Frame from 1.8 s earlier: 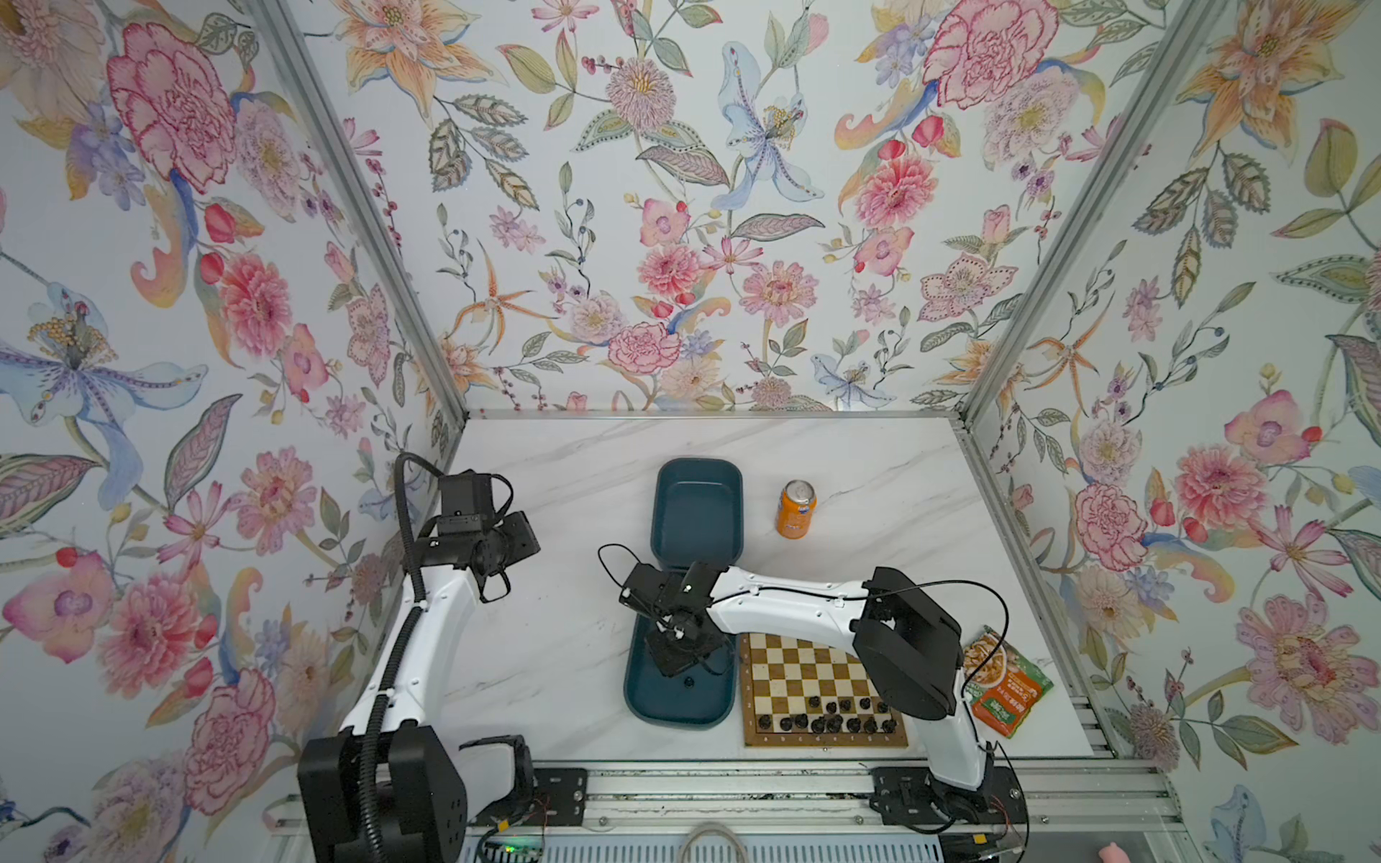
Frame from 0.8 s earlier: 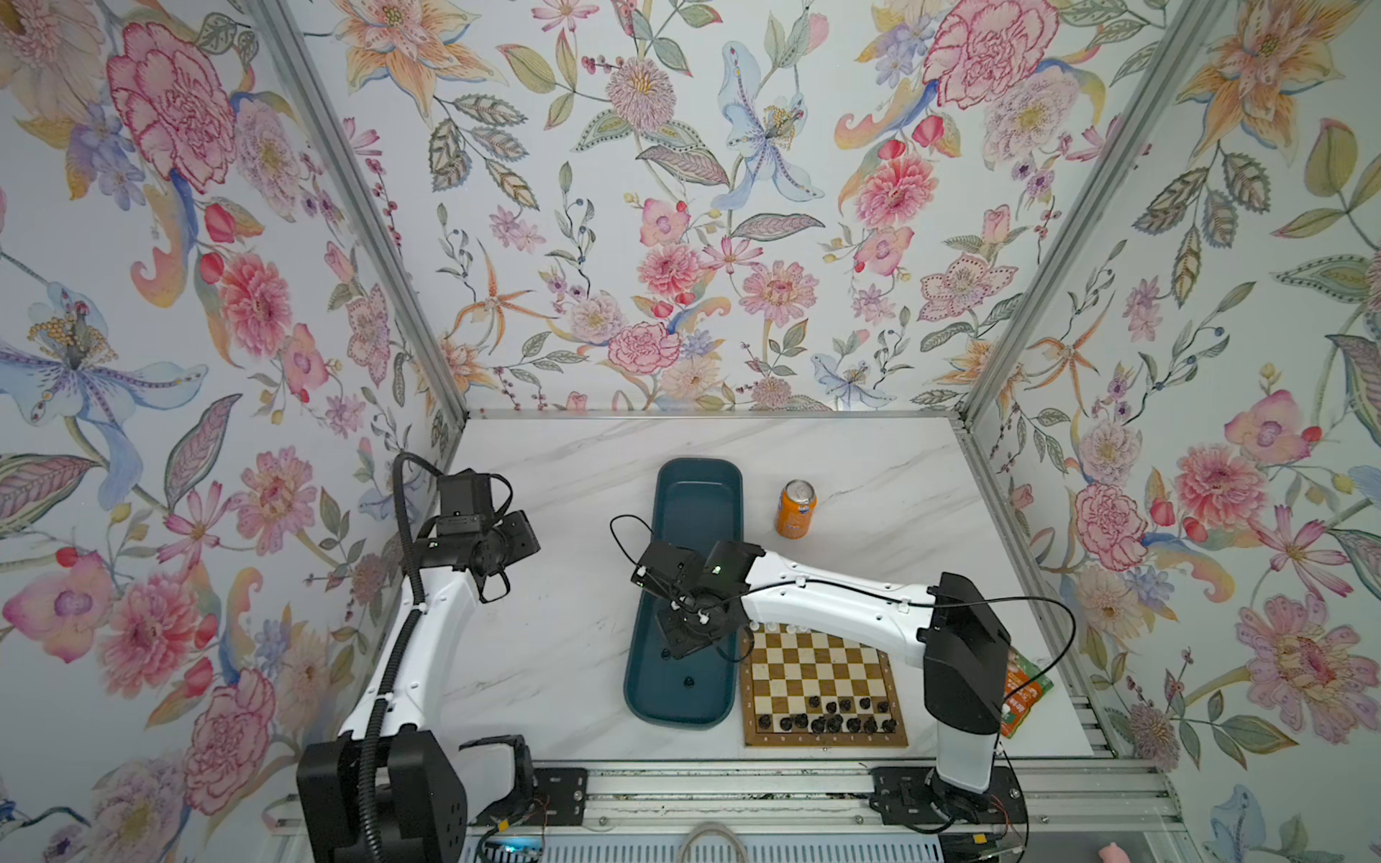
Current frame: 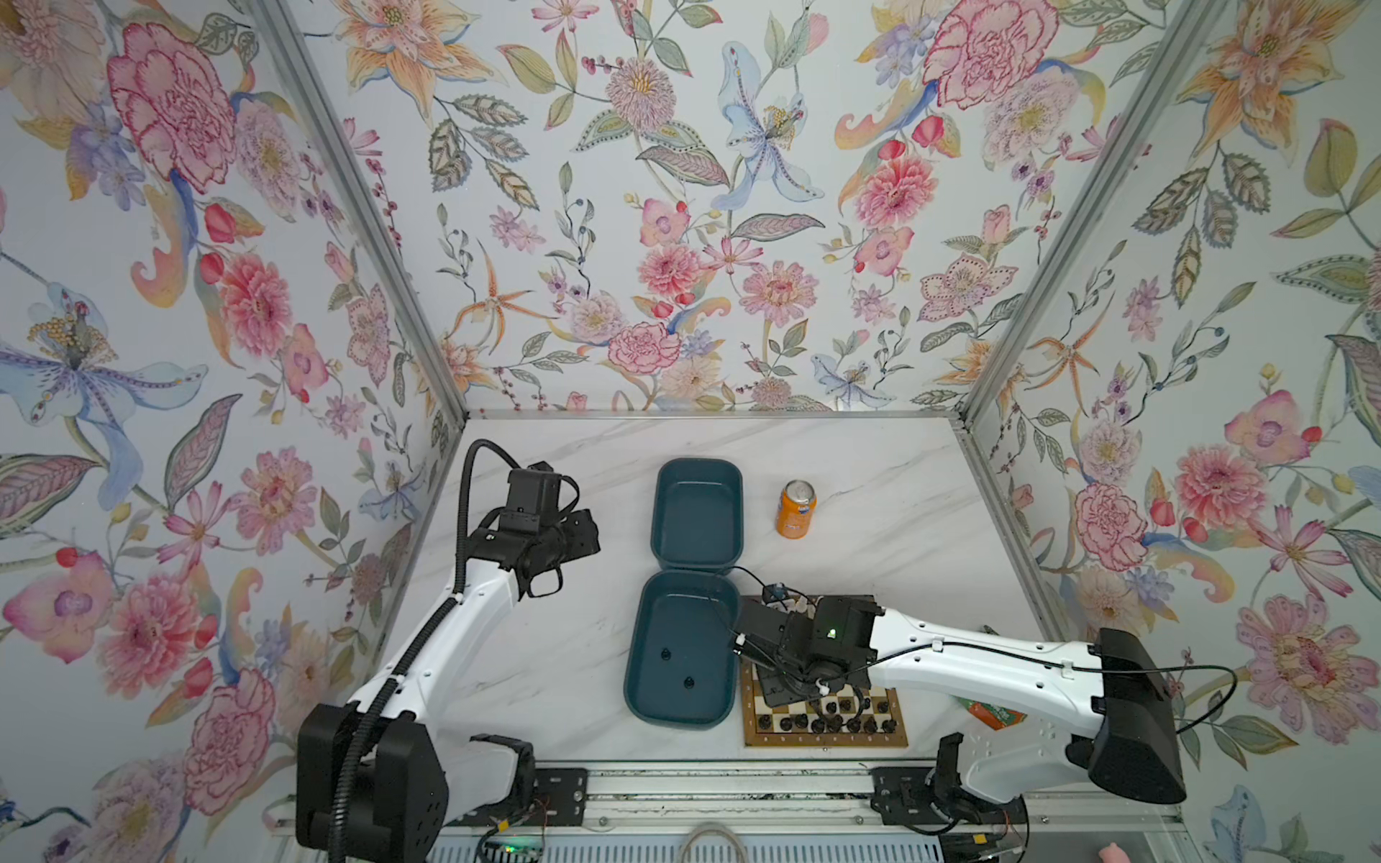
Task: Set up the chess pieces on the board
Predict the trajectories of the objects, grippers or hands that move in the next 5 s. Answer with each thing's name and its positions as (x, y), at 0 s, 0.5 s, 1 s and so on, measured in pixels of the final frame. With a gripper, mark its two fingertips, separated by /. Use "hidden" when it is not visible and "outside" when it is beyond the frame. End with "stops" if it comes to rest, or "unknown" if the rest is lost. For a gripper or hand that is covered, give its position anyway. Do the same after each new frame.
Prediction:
left gripper: (598, 539)/(589, 509) (602, 532)/(591, 500) (602, 526)/(591, 496) (602, 526)/(591, 496) (601, 526)/(590, 496) (600, 526)/(589, 496) (598, 531)/(587, 501) (592, 537)/(581, 512) (587, 531)/(575, 513) (581, 526)/(568, 513) (573, 526)/(560, 515)
right gripper: (790, 697)/(792, 688) (811, 708)/(814, 699) (811, 708)/(814, 699) (811, 708)/(814, 699) (811, 709)/(814, 697) (808, 703)/(810, 688) (782, 674)/(785, 659) (729, 654)/(735, 639) (704, 665)/(712, 650) (688, 678)/(696, 663) (684, 687)/(693, 672)

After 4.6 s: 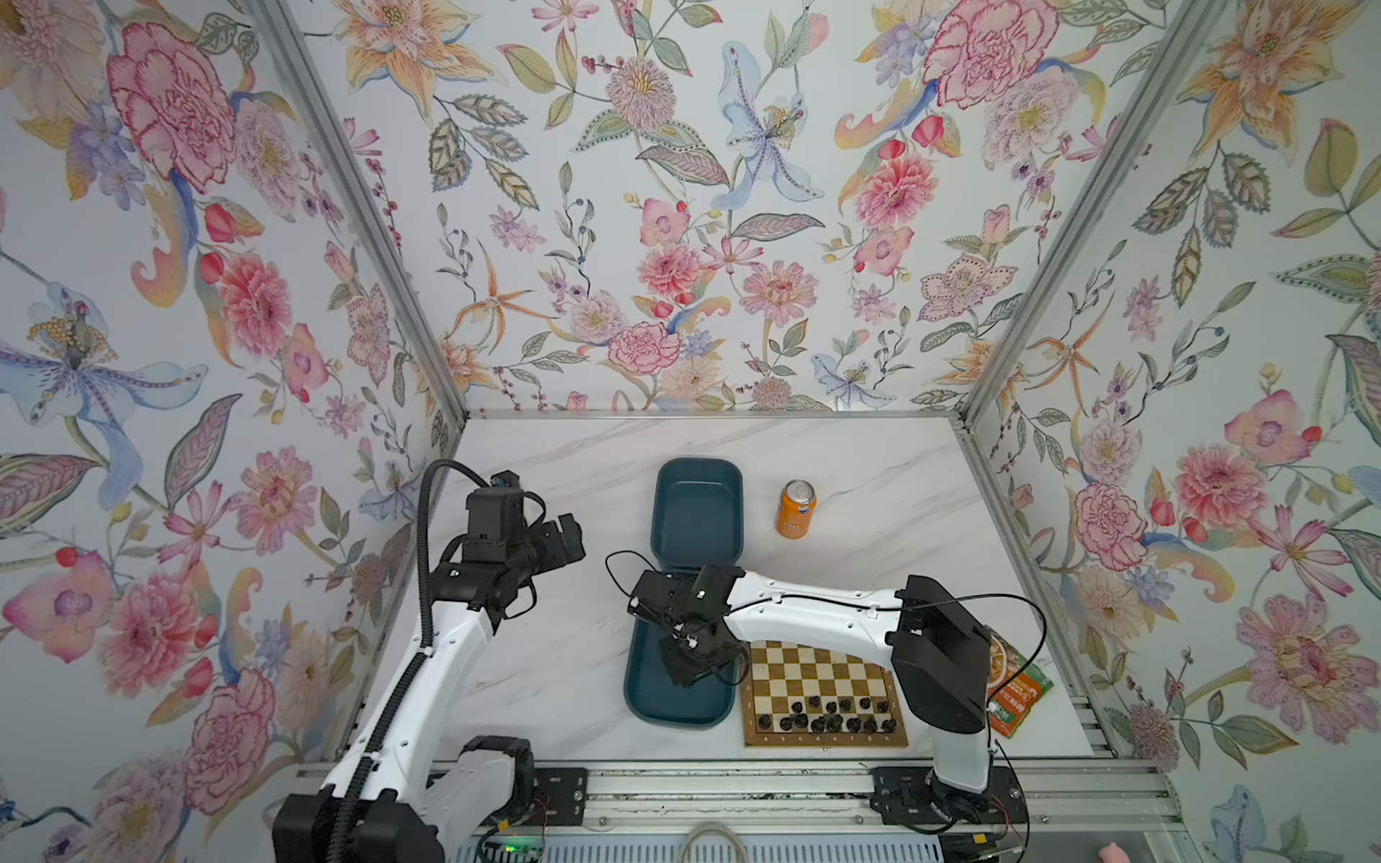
right gripper: (686, 680)/(695, 665) (684, 688)/(693, 673) (685, 687)/(691, 676) (684, 684)/(690, 675) (728, 683)/(734, 674) (764, 689)/(768, 681) (775, 701)/(779, 692) stops

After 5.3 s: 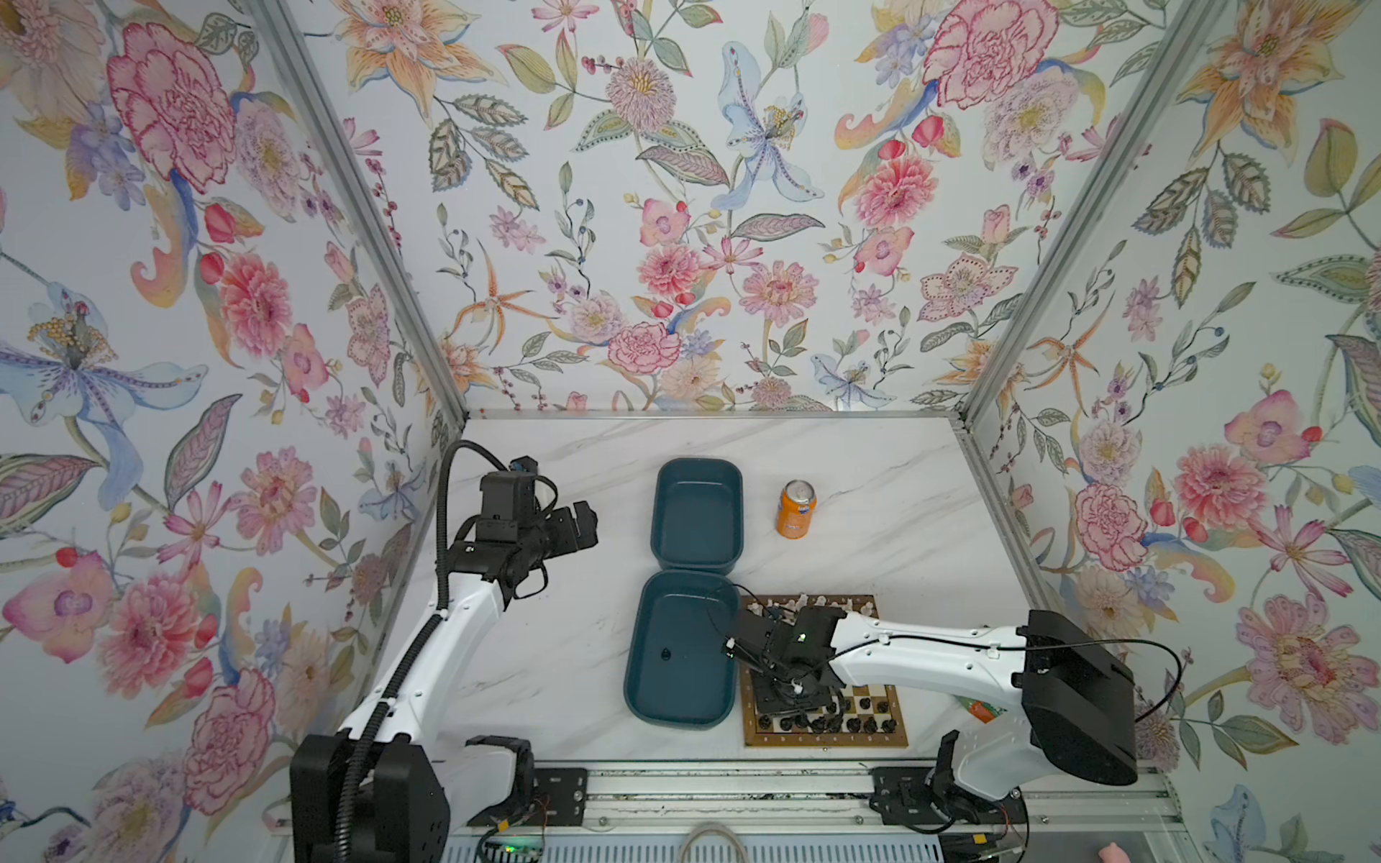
left gripper: (596, 516)/(583, 501) (591, 513)/(576, 501) (580, 521)/(564, 508) (568, 528)/(553, 515) stops
right gripper: (777, 708)/(781, 693) (744, 654)/(749, 639) (710, 655)/(717, 640) (676, 656)/(686, 640) (660, 659)/(671, 644) (661, 657)/(670, 645) (662, 654)/(669, 645) (662, 654)/(669, 645) (664, 652)/(671, 643) (712, 667)/(717, 659) (746, 684)/(750, 675)

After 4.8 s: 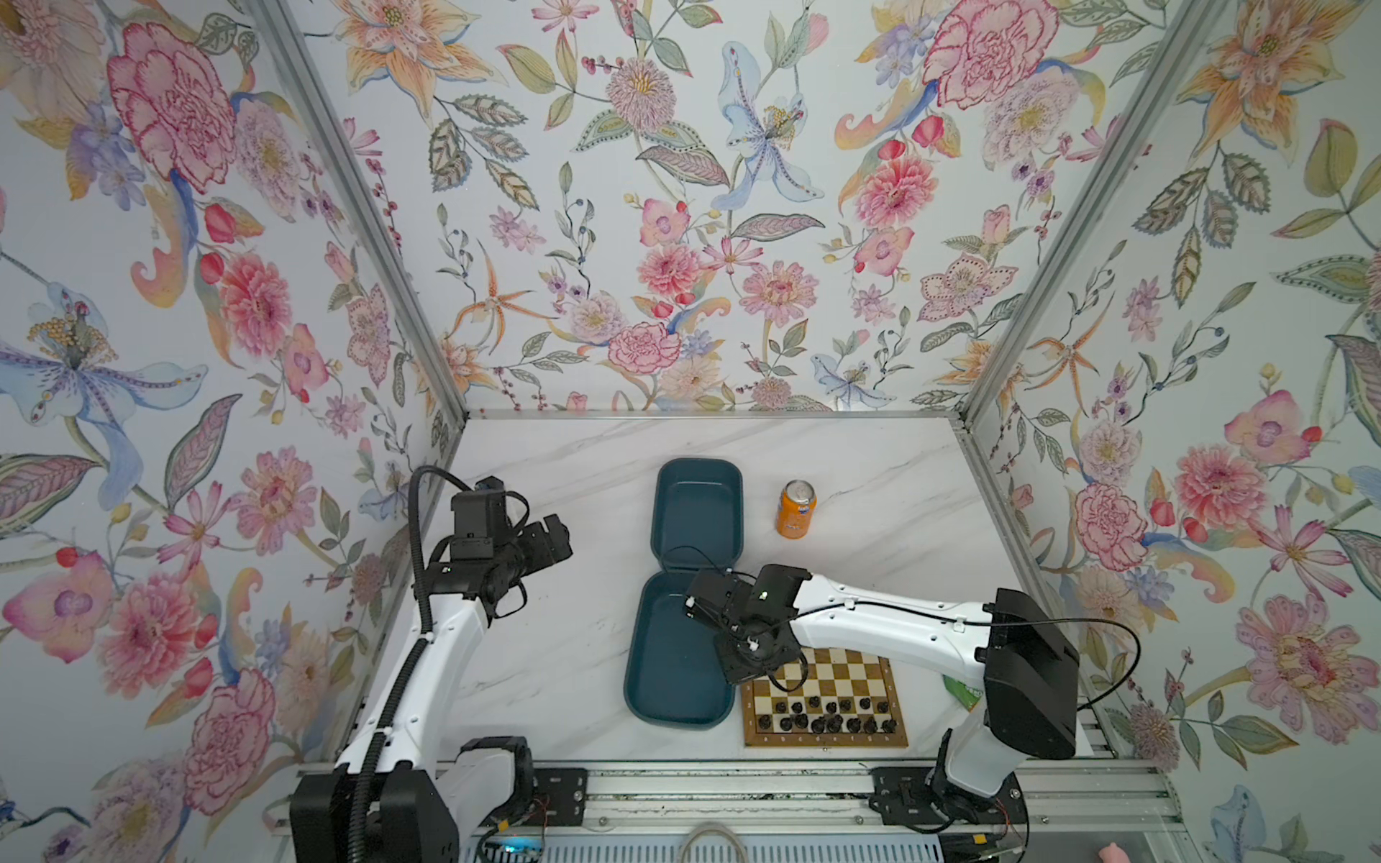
left gripper: (567, 526)/(552, 513) (569, 522)/(554, 509) (570, 520)/(555, 507) (573, 518)/(558, 505) (574, 518)/(559, 505) (555, 488)/(526, 489) (536, 497)/(497, 503) (532, 523)/(488, 530) (535, 535)/(490, 542) (548, 522)/(501, 526) (550, 520)/(503, 522)
right gripper: (742, 677)/(747, 669) (752, 694)/(756, 685) (760, 706)/(764, 697) (760, 710)/(764, 697) (758, 706)/(762, 690) (775, 570)/(777, 536) (896, 534)/(909, 493) (912, 551)/(924, 514) (895, 558)/(907, 527) (883, 535)/(923, 532) (879, 529)/(924, 531)

